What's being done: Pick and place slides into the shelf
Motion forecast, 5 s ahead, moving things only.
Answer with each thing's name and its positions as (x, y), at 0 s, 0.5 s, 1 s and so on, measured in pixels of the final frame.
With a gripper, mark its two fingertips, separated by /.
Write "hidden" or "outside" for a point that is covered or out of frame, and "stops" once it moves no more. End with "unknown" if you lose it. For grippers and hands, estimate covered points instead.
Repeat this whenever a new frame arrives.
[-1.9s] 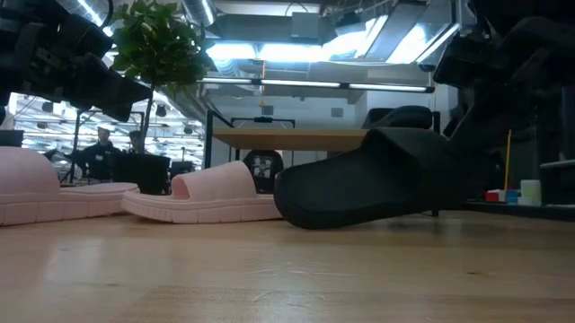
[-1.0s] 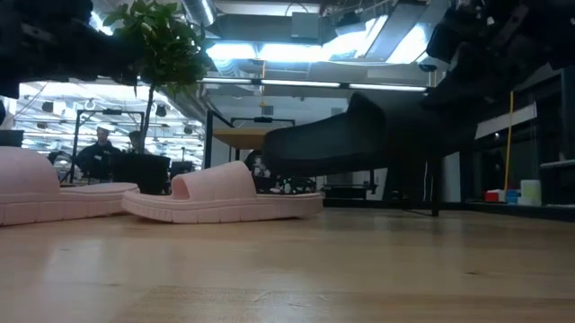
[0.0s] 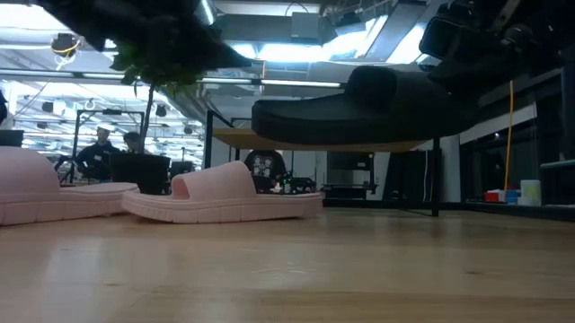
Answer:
black slide sandal: (368, 110) (370, 108) (368, 109) (366, 109) (362, 105) (357, 98) (355, 92) (355, 92) (355, 91) stops
robot's left gripper: (254, 62)/(254, 62) (292, 70)/(292, 70) (296, 68)/(296, 68) (297, 65)/(297, 65) (298, 61)/(296, 61) (308, 39)/(305, 38) (333, 54)/(333, 53) (343, 62)/(342, 61) (343, 60)/(343, 60) (344, 58)/(344, 57) (362, 57)/(362, 57)
robot's right gripper: (432, 81)/(432, 82) (437, 79)/(437, 79) (434, 80)/(434, 81) (429, 81)/(429, 81) (425, 79)/(424, 79) (415, 73)/(415, 74) (414, 67)/(413, 68) stops

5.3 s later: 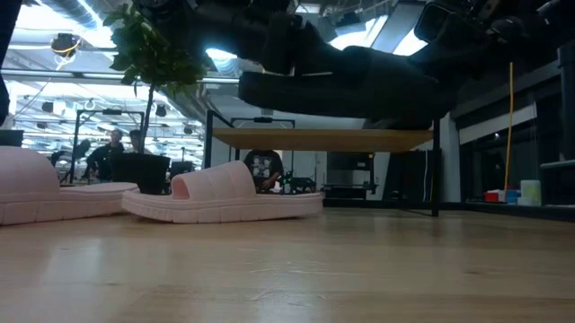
black slide sandal: (352, 86) (350, 88) (331, 88) (310, 81) (311, 59) (316, 68) (328, 80) (330, 81) (331, 85) (331, 90) (332, 96)
robot's left gripper: (360, 63)/(360, 64) (353, 78)/(353, 78) (335, 78)/(335, 78) (325, 62)/(325, 62) (313, 44)/(313, 44) (308, 62)/(308, 62) (319, 78)/(319, 78) (314, 78)/(314, 78) (312, 83)/(313, 83) (313, 94)/(313, 94) (311, 101)/(311, 101)
robot's right gripper: (412, 64)/(412, 65) (412, 54)/(406, 66) (413, 53)/(402, 71) (422, 86)/(421, 87) (405, 100)/(405, 100) (391, 105)/(391, 105) (394, 114)/(394, 114) (399, 126)/(399, 126) (399, 126)/(399, 126) (398, 123)/(397, 123) (396, 121)/(396, 121)

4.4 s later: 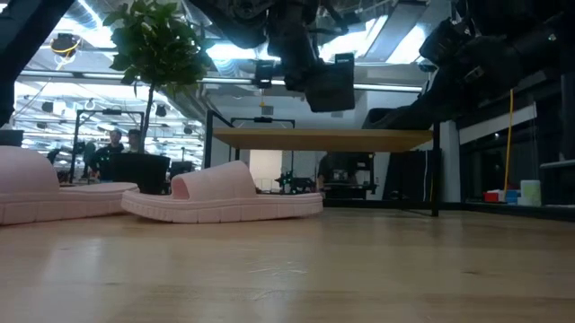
black slide sandal: (331, 89) (332, 95) (334, 102) (333, 105) (332, 107) (331, 109) (333, 110) (337, 112) stops
robot's left gripper: (311, 90)/(311, 90) (311, 100)/(311, 100) (315, 103)/(317, 103) (315, 104)/(317, 104) (311, 104)/(322, 104) (315, 105)/(328, 106) (317, 108)/(330, 110) (319, 107)/(332, 110) (322, 104)/(334, 109) stops

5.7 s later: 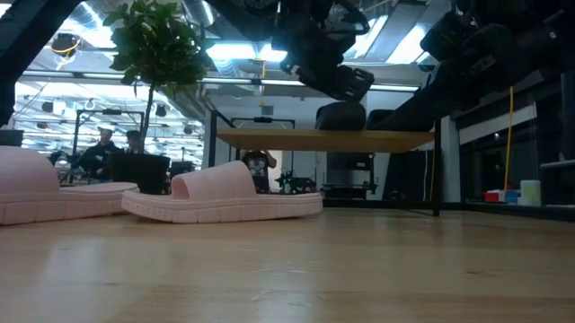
robot's left gripper: (332, 91)/(343, 97) (336, 90)/(345, 98) (336, 91)/(344, 100) (336, 78)/(344, 87) (349, 58)/(354, 69) (350, 83)/(351, 90) (340, 92)/(341, 98) (340, 98)/(341, 104) (340, 101)/(341, 106) (341, 109)/(342, 114) (335, 110)/(335, 111)

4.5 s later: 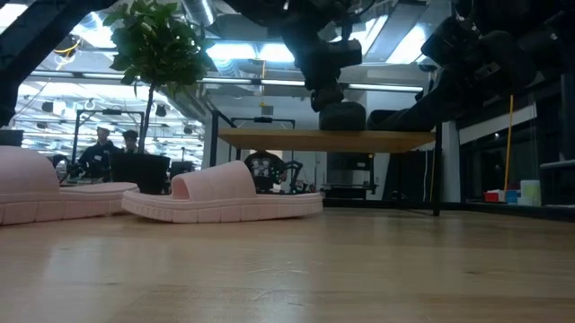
black slide sandal: (342, 118) (341, 118) (343, 116) (344, 114) (344, 113) (348, 85) (350, 84) (349, 92) (348, 107) (351, 115) (354, 117)
robot's left gripper: (341, 109)/(342, 114) (335, 110)/(335, 111) (336, 104)/(337, 104) (333, 103)/(333, 103) (333, 100)/(333, 101) (336, 77)/(336, 77) (345, 69)/(345, 69) (332, 85)/(333, 85) (332, 102)/(332, 102) (339, 108)/(339, 108) (342, 109)/(342, 109)
robot's right gripper: (404, 123)/(403, 123) (404, 123)/(403, 124) (404, 123)/(403, 124) (403, 121)/(402, 122) (401, 119)/(400, 119) (401, 118)/(400, 118) (396, 109)/(395, 110) stops

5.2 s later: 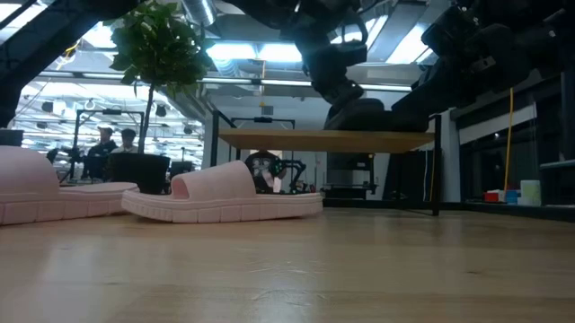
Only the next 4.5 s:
robot's left gripper: (343, 107)/(344, 109) (343, 106)/(346, 110) (349, 102)/(354, 107) (345, 109)/(349, 114) (342, 109)/(346, 114) (343, 111)/(343, 112) (347, 108)/(347, 108) (353, 109)/(354, 110) stops

